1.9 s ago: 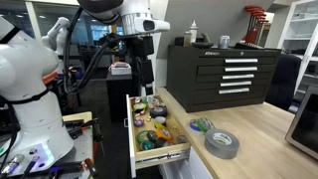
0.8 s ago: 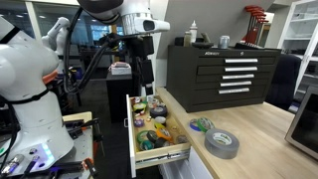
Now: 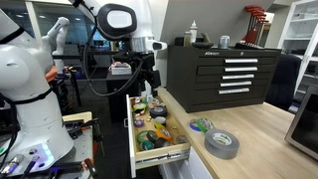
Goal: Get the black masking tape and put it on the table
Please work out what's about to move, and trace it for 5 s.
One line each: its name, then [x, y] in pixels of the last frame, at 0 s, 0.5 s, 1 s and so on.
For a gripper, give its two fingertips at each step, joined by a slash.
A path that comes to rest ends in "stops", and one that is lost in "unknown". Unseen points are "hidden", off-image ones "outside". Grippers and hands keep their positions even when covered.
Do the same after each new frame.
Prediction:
gripper: [156, 96]/[145, 91] [155, 101]/[142, 97] [155, 101]/[143, 97] [153, 112]/[141, 107] [155, 118]/[142, 114] [158, 122]/[146, 118] [160, 130]/[147, 125] [157, 135]/[144, 129] [154, 137]/[142, 131] [150, 136]/[144, 133] [147, 135]/[146, 134]

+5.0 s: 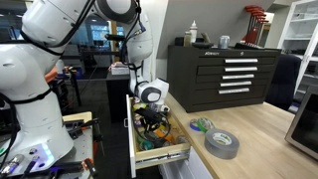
black tape roll: [152, 136] [151, 129] [154, 118] [163, 108] [176, 107] [189, 108] [201, 112] [205, 119] stops
gripper: [147, 135]/[146, 134] [146, 129]/[144, 128] [147, 117]/[145, 116] [157, 107]/[156, 106] [168, 105]/[166, 105] [182, 107]/[180, 107] [195, 111]/[193, 111] [200, 118]/[198, 117] [205, 116]/[197, 114] [208, 106]/[194, 103] [194, 104]/[180, 100]

